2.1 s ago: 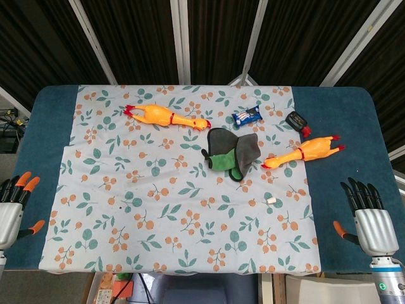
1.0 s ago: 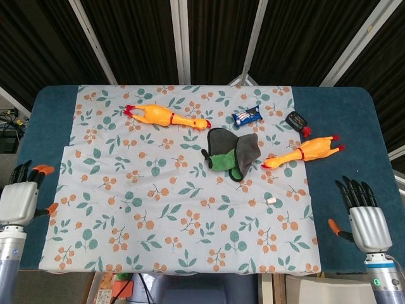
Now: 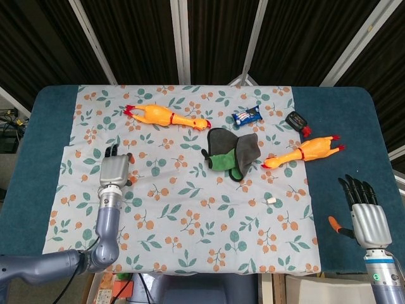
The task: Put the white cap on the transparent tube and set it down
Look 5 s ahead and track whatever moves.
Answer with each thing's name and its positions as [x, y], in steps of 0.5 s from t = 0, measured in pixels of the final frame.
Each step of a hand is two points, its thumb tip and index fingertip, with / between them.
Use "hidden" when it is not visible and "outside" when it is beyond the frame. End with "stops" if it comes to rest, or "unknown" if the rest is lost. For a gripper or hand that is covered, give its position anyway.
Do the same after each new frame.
transparent tube: [154, 175] [154, 175] [154, 175] [154, 175] [154, 175] [155, 170] [154, 167] [146, 163] [142, 157] stops
left robot hand: [131, 181]/[133, 162] [142, 183]/[142, 169] [146, 185]/[146, 174] [146, 184]/[147, 175] [146, 182]/[147, 175] [148, 179]/[148, 170] [148, 175]/[148, 167] [139, 171]/[139, 162] [135, 164]/[134, 155] stops
right robot hand: [330, 217]/[339, 179] [330, 218]/[339, 179] [330, 218]/[340, 179] [330, 217]/[340, 179] [329, 218]/[340, 179] [329, 218]/[340, 179] [326, 218]/[336, 179] [313, 215]/[320, 176] [290, 211]/[292, 178] [275, 208]/[273, 187] [272, 207]/[269, 191]

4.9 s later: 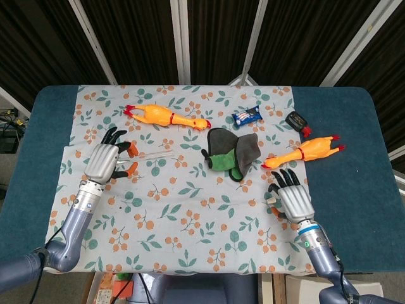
transparent tube: [144, 156] [144, 156] [144, 156] [144, 156] [144, 156] [144, 156] [141, 157] [146, 156] [156, 154] [170, 151] [177, 148]
white cap: [271, 201] [271, 201] [271, 201] [271, 201] [272, 200] [271, 201] [270, 201] [272, 191] [274, 165] [266, 144] [245, 137]
left robot hand: [137, 163]/[137, 155] [137, 163]/[137, 154] [137, 163]/[137, 154] [136, 163]/[137, 154] [136, 163]/[136, 154] [136, 163]/[136, 154] [134, 162]/[134, 154] [138, 162]/[138, 153] [149, 160]/[149, 152] [165, 158]/[165, 149] [171, 155]/[170, 146]
right robot hand: [272, 208]/[270, 191] [271, 206]/[269, 192] [273, 205]/[271, 194] [272, 205]/[271, 194] [274, 203]/[273, 195] [274, 203]/[273, 196] [273, 203]/[272, 196] [275, 193]/[274, 186] [277, 168]/[277, 160] [270, 148]/[270, 139] [249, 141]/[248, 131]

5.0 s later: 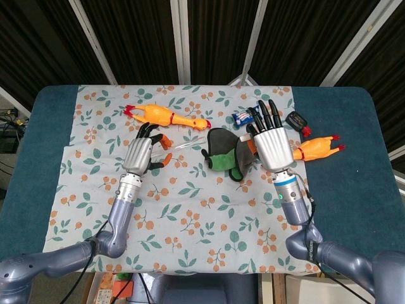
transparent tube: [177, 148] [184, 148] [187, 150] [188, 150] [189, 150] [190, 152] [190, 153] [191, 154] stops
white cap: [245, 137] [229, 136] [227, 138] [225, 139] [223, 140] [222, 141] stops
left robot hand: [171, 155]/[170, 146] [176, 156]/[175, 148] [181, 157]/[180, 149] [182, 158]/[181, 150] [183, 159]/[182, 151] [183, 160]/[183, 152] [185, 161]/[183, 152] [185, 161]/[185, 153] [186, 160]/[185, 152] stops
right robot hand: [249, 141]/[248, 131] [234, 139]/[232, 130] [231, 141]/[229, 131] [229, 142]/[227, 132] [227, 144]/[225, 134] [225, 144]/[224, 135] stops

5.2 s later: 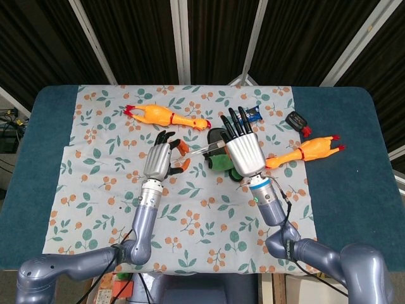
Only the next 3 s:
transparent tube: [194, 153] [196, 153] [194, 155] [190, 165] [191, 184] [183, 192] [180, 193]
white cap: [221, 144] [223, 145] [222, 149] [219, 160] [220, 182] [210, 187] [207, 187]
left robot hand: [189, 160]/[188, 151] [191, 159]/[190, 151] [190, 160]/[189, 152] [186, 170]/[186, 162] [186, 188]/[187, 180] [176, 196]/[176, 185] [156, 193]/[156, 173]
right robot hand: [225, 147]/[223, 137] [229, 147]/[222, 129] [235, 146]/[224, 116] [244, 143]/[235, 113] [253, 140]/[245, 109] [254, 143]/[247, 111] [259, 152]/[253, 120]

